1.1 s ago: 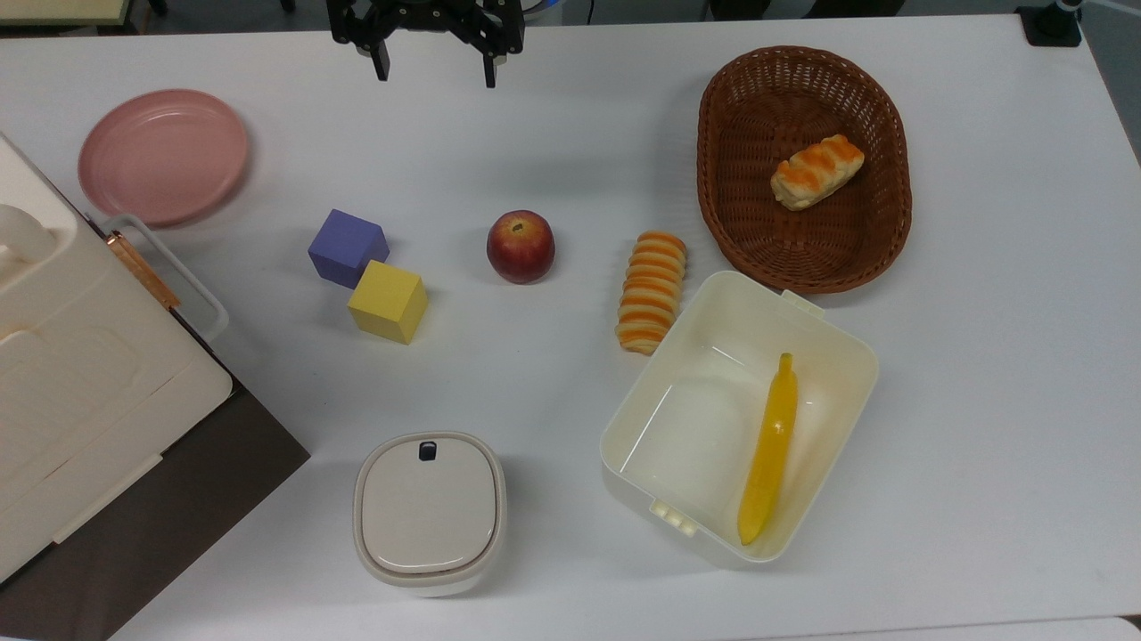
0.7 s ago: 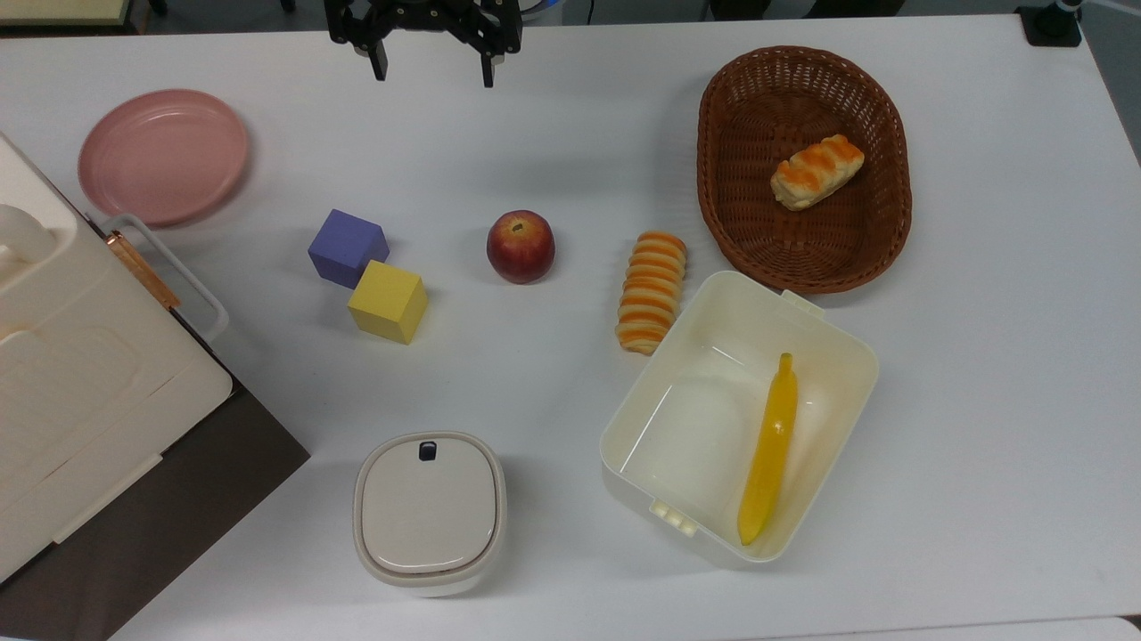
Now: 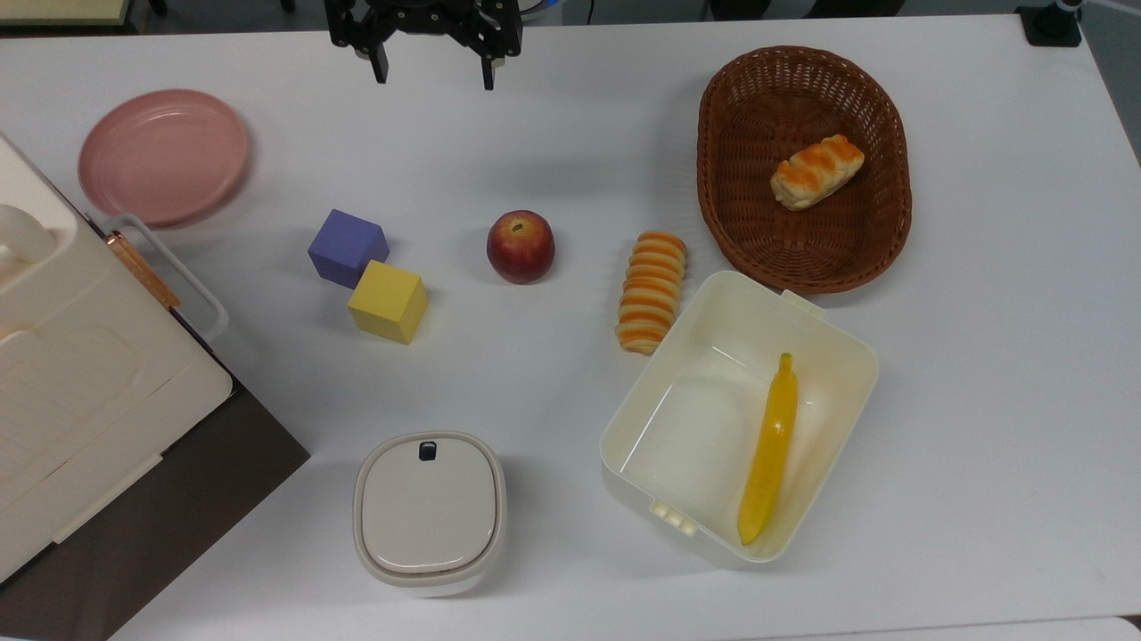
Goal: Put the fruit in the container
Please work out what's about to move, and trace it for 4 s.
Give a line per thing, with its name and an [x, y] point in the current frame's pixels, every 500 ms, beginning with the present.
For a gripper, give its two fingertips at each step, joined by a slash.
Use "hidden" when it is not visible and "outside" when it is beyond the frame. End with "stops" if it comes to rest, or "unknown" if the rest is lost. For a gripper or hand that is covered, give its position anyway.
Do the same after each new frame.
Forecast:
red apple: [521, 246] [521, 246] [521, 246] [525, 246] [541, 248] [604, 253] [740, 336] [702, 431] [653, 467]
gripper: [388, 75]/[485, 81] [425, 136]/[516, 138] [497, 221]/[574, 216] [486, 234]/[560, 228] [497, 240]/[559, 234] [561, 251]/[638, 240] [715, 327]/[792, 304] [691, 331]/[782, 306] [473, 147]/[570, 144]

